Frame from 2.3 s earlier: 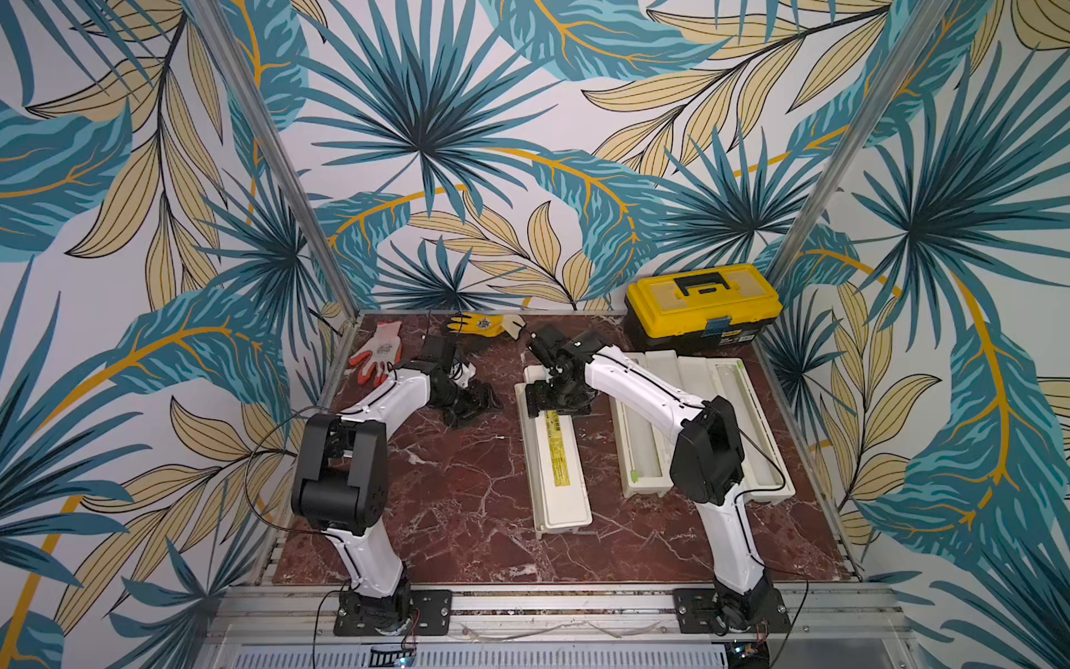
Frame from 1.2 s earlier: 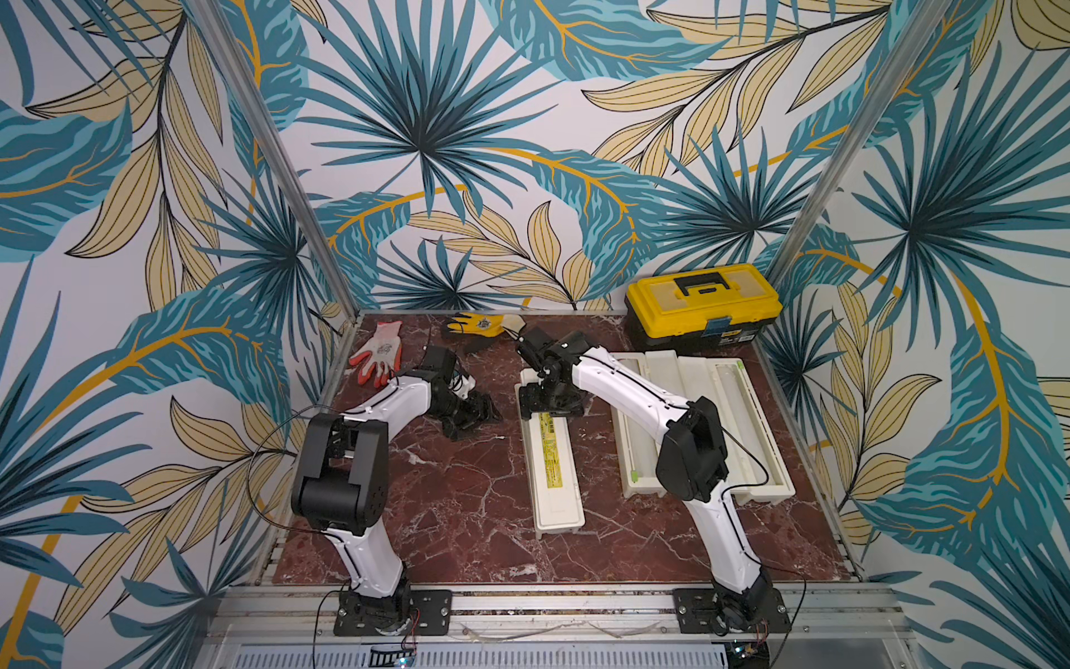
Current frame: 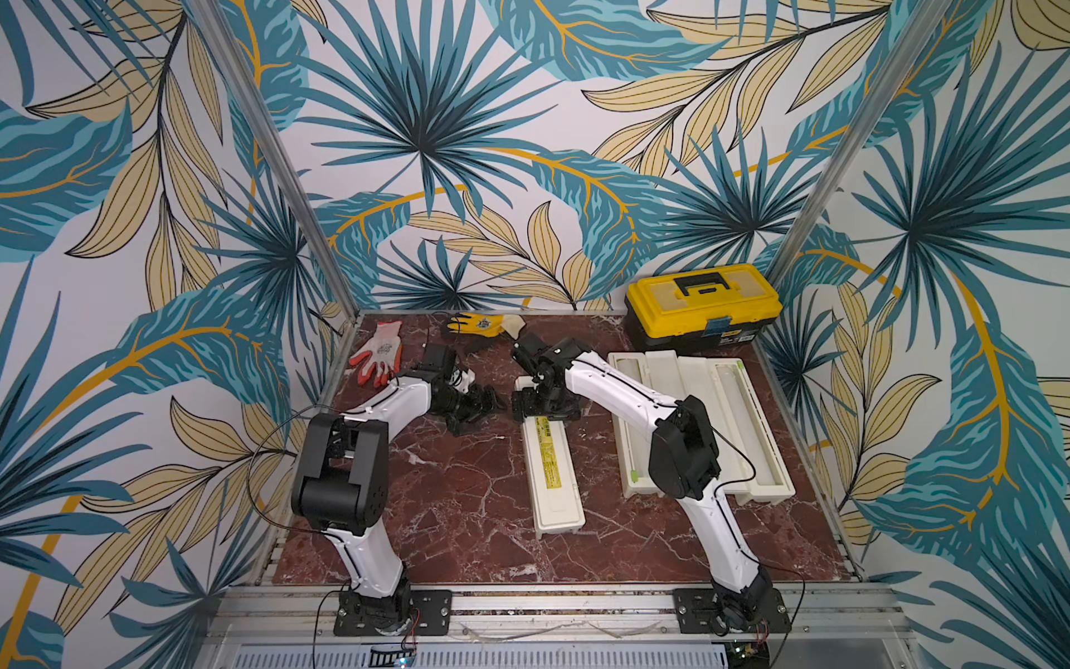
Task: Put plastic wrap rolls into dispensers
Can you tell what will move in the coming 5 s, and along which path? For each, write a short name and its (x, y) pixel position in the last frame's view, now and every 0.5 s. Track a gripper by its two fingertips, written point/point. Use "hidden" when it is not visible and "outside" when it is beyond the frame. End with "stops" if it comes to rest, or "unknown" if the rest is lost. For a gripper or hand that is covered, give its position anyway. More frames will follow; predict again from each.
robot's left gripper: (481, 427)/(506, 410) (500, 406)/(522, 387) (506, 403)/(526, 387) (507, 410)/(527, 394) (510, 408)/(526, 395) (514, 409)/(528, 397) (516, 409)/(530, 398) (518, 412)/(529, 403) (519, 433)/(534, 421) (526, 437)/(539, 427) (534, 421)/(547, 412)
robot's right gripper: (520, 421)/(560, 420) (519, 421)/(560, 420) (519, 422)/(560, 421) (519, 425)/(560, 423) (520, 424)/(560, 423) (521, 418)/(562, 418) (526, 433)/(563, 434) (525, 434)/(561, 434) (525, 434)/(562, 434) (529, 456)/(568, 456) (537, 444)/(574, 443)

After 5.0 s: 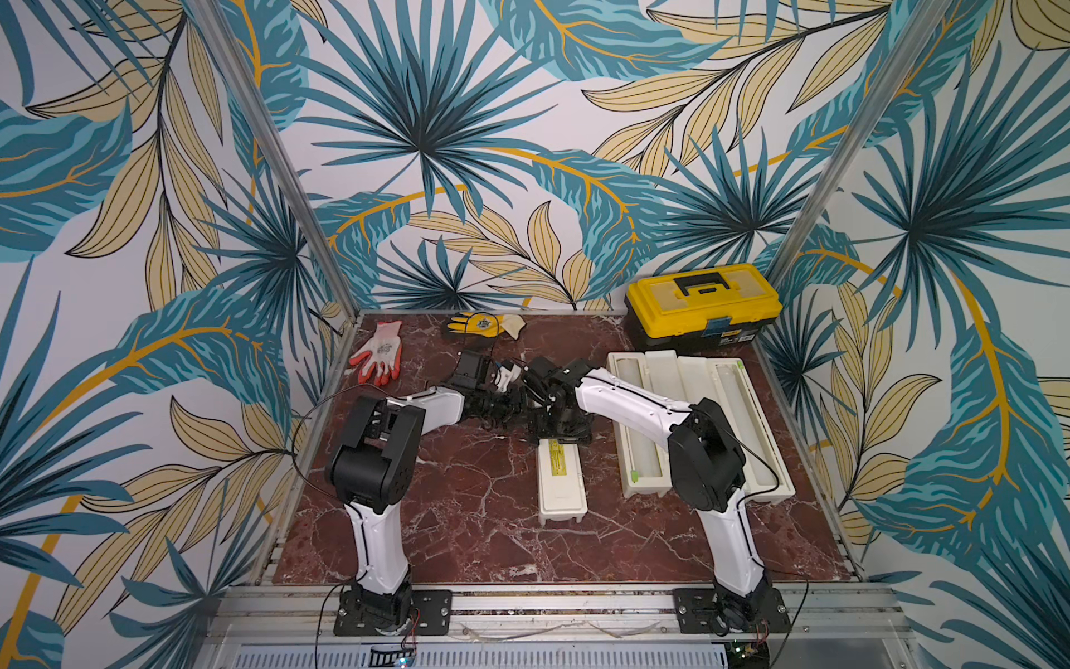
white dispenser with yellow label: (557, 445) (558, 440) (558, 440) (558, 440) (558, 440) (558, 440) (562, 441) (567, 442) (563, 440) (552, 436) (547, 423)
robot's left gripper: (534, 421)/(547, 412) (531, 425)/(545, 414) (532, 431)/(546, 421) (534, 456)/(552, 447) (538, 460)/(552, 453) (536, 472)/(555, 460) (541, 479)/(555, 470) (544, 479)/(558, 471) (531, 479)/(553, 463) (511, 462)/(540, 441) (498, 466)/(528, 445)
robot's right gripper: (537, 444)/(574, 443) (537, 441)/(578, 440) (541, 449)/(574, 449) (545, 451)/(573, 453) (544, 456)/(574, 457) (544, 466)/(575, 463) (547, 474)/(578, 472) (544, 477)/(581, 475) (538, 482)/(580, 475) (538, 480)/(578, 474) (538, 461)/(576, 446)

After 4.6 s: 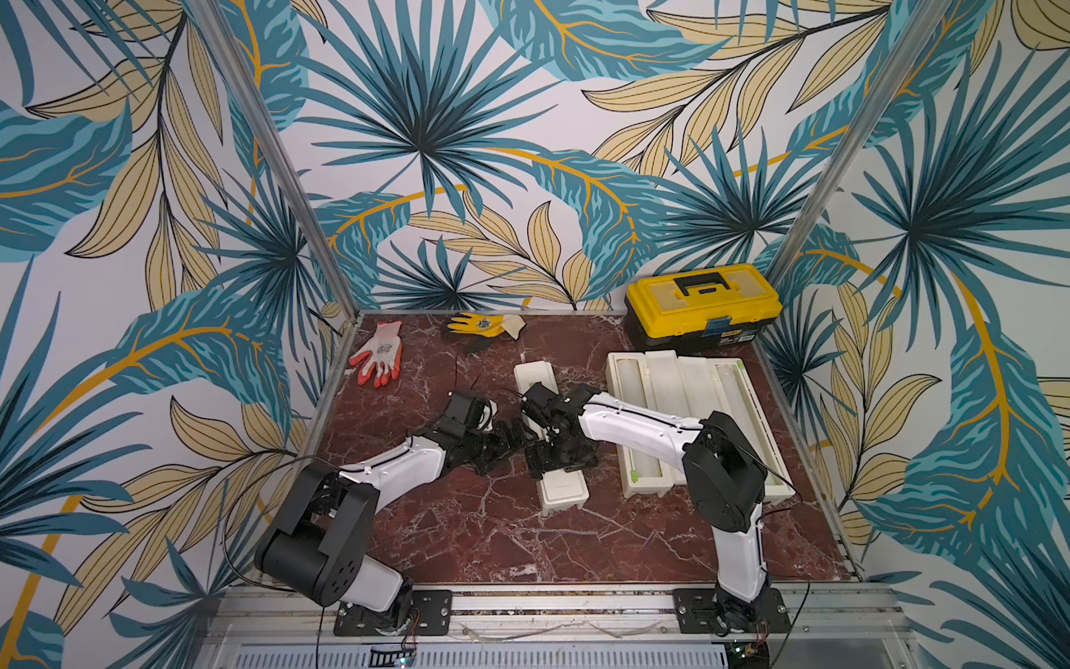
white dispenser with yellow label: (550, 435) (547, 423) (547, 423) (547, 423) (559, 423) (571, 423) (573, 423) (573, 423) (568, 424) stops
robot's left gripper: (508, 460)/(536, 439) (497, 467)/(528, 447) (498, 462)/(528, 443) (517, 464)/(548, 448) (541, 468)/(567, 454) (554, 466)/(566, 460) (540, 459)/(559, 449) (516, 442)/(541, 430) (500, 441)/(526, 427) (507, 439)/(532, 424) (517, 439)/(543, 425)
robot's right gripper: (538, 477)/(577, 468) (539, 461)/(577, 447) (544, 463)/(583, 449) (571, 464)/(602, 459) (565, 463)/(594, 459) (567, 466)/(596, 465) (569, 444)/(611, 445) (555, 405)/(595, 408) (548, 411)/(583, 411) (541, 413)/(580, 416) (541, 414)/(577, 418)

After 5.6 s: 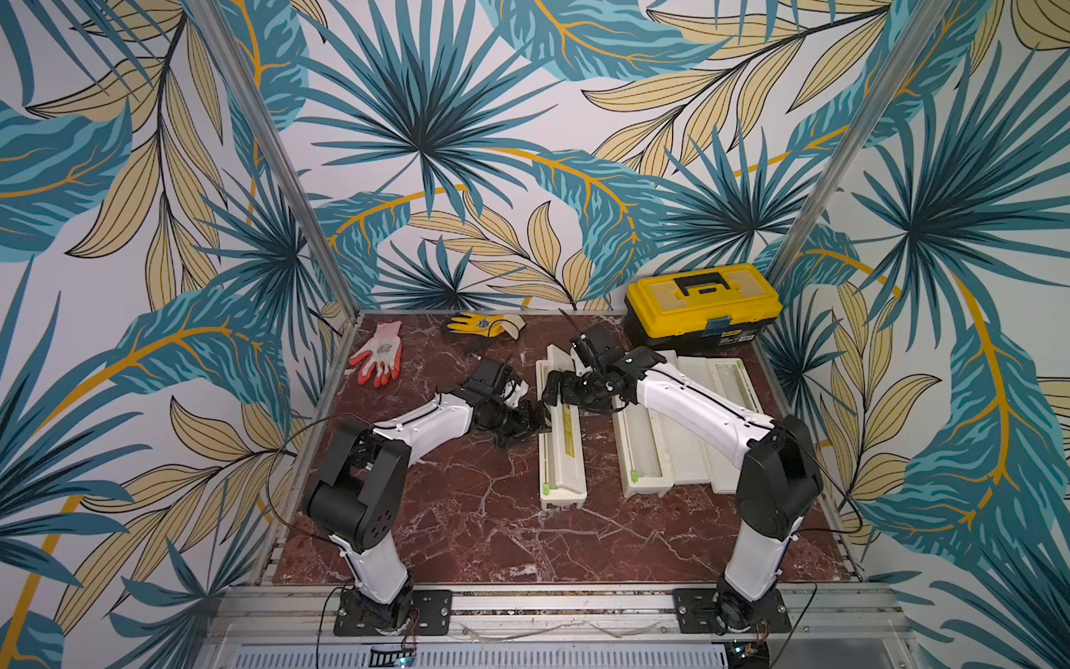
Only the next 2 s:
robot's left gripper: (531, 442)/(558, 428) (557, 424)/(586, 415) (467, 367)/(509, 366) (384, 405)/(427, 399) (393, 399)/(435, 396)
robot's right gripper: (543, 397)/(582, 405) (590, 387)/(631, 392) (657, 405)/(705, 406) (691, 408)/(735, 417) (682, 397)/(724, 403)

